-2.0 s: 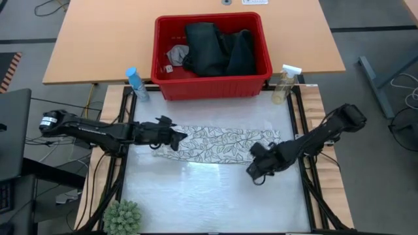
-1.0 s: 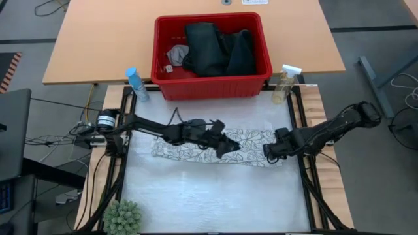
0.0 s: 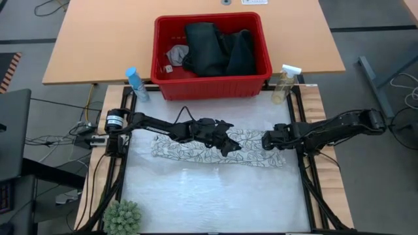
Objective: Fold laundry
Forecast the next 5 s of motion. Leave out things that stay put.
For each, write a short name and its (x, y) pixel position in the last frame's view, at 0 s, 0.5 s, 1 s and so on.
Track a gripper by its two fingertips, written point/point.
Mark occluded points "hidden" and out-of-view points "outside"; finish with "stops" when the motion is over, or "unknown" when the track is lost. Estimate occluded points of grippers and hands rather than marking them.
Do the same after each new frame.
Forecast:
white leaf-patterned cloth: (218, 146) (219, 146) (219, 146) (216, 146) (212, 145) (206, 145) (200, 144) stops
robot's left gripper: (240, 144)/(241, 147) (238, 145)/(240, 148) (209, 155)/(210, 157) (213, 149)/(213, 149) (214, 148)/(214, 148) (214, 149)/(214, 149) (207, 154)/(207, 154) (196, 147)/(196, 147) (190, 151)/(190, 151) (188, 156)/(188, 156) (186, 161)/(186, 161)
robot's right gripper: (269, 147)/(282, 147) (272, 147)/(278, 147) (273, 147)/(274, 147) (267, 147)/(267, 147) (257, 142)/(257, 142) (239, 141)/(240, 141) (221, 139)/(221, 139) (211, 141)/(213, 139) (215, 138)/(220, 133) (226, 152)/(230, 148) (229, 157)/(232, 154)

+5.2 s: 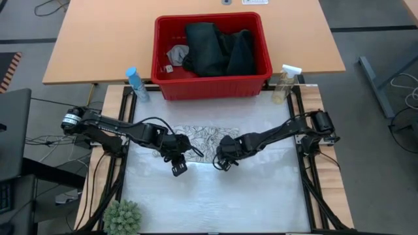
robot's right gripper: (227, 155)/(230, 152) (201, 152)/(203, 148) (225, 160)/(226, 157) (227, 160)/(229, 157) (228, 148)/(230, 146) (222, 152)/(223, 151) (199, 154)/(199, 153) (223, 158)/(225, 156) (224, 156)/(229, 150) (223, 159)/(227, 154) (211, 156)/(212, 154)

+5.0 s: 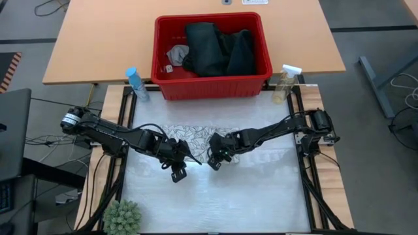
robot's right gripper: (211, 156)/(212, 154) (208, 156)/(210, 153) (217, 158)/(219, 155) (210, 157)/(210, 157) (207, 148)/(207, 147) (220, 128)/(220, 128) (219, 130)/(219, 130) (199, 135)/(199, 135) (214, 149)/(214, 149) (213, 153)/(213, 153) (195, 151)/(195, 150)

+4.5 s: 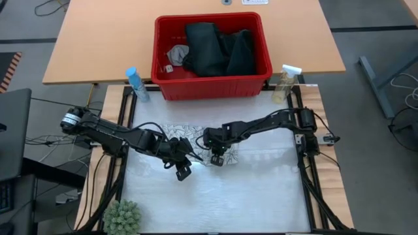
white leaf-patterned cloth: (197, 144) (197, 144) (197, 144) (197, 144) (197, 144) (197, 144) (197, 144) (197, 144) (196, 145) (203, 147) (218, 149)
robot's left gripper: (191, 164)/(191, 165) (191, 164)/(192, 164) (191, 164)/(191, 165) (191, 164)/(191, 164) (191, 162)/(191, 163) (197, 158)/(198, 159) (210, 145)/(210, 146) (207, 141)/(210, 146) (207, 147)/(211, 151) (210, 149)/(214, 154) (222, 141)/(224, 146)
robot's right gripper: (213, 153)/(213, 153) (195, 151)/(195, 150) (213, 161)/(213, 160) (208, 155)/(208, 155) (198, 150)/(198, 150) (221, 136)/(221, 136) (242, 139)/(248, 136) (232, 144)/(242, 141) (230, 149)/(239, 146) (238, 149)/(239, 148) (260, 143)/(261, 143)

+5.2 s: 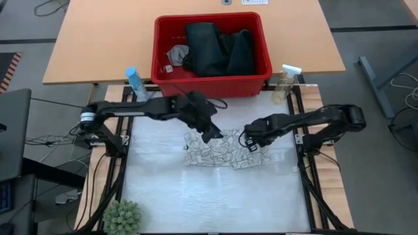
white leaf-patterned cloth: (226, 149) (219, 148) (213, 148) (208, 148) (215, 147) (224, 147) (225, 148) (217, 151) (212, 155) (209, 157) (207, 159)
robot's left gripper: (221, 131)/(223, 136) (205, 114)/(206, 120) (180, 137)/(184, 143) (181, 164)/(181, 164) (188, 166)/(188, 166) (209, 169)/(209, 169) (213, 169)/(213, 169) (192, 173)/(192, 173) (195, 177)/(195, 177) (197, 174)/(197, 174) (198, 172)/(198, 172)
robot's right gripper: (262, 141)/(262, 141) (244, 142)/(244, 141) (231, 139)/(232, 139) (236, 138)/(237, 138) (240, 137)/(241, 136) (249, 134)/(250, 134) (248, 133)/(248, 132) (235, 135)/(235, 135) (217, 144)/(218, 144) (209, 150)/(210, 148) (206, 159)/(208, 155)

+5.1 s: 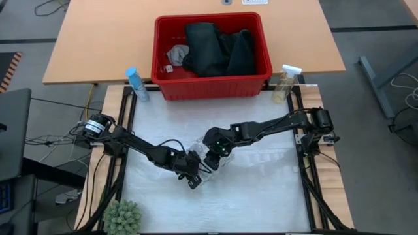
robot's left gripper: (198, 173)/(198, 173) (193, 173)/(193, 173) (199, 159)/(199, 159) (192, 164)/(192, 164) (183, 162)/(183, 162) (191, 160)/(191, 160) (201, 159)/(201, 159) (199, 161)/(199, 161) (202, 157)/(202, 157) (200, 150)/(200, 150) (209, 162)/(209, 162)
robot's right gripper: (204, 161)/(206, 156) (206, 154)/(209, 149) (208, 156)/(208, 156) (208, 173)/(208, 172) (213, 172)/(213, 170) (220, 149)/(221, 148) (223, 149)/(223, 149) (227, 151)/(227, 151) (228, 141)/(228, 140) (242, 134)/(242, 133) (252, 134)/(252, 134)

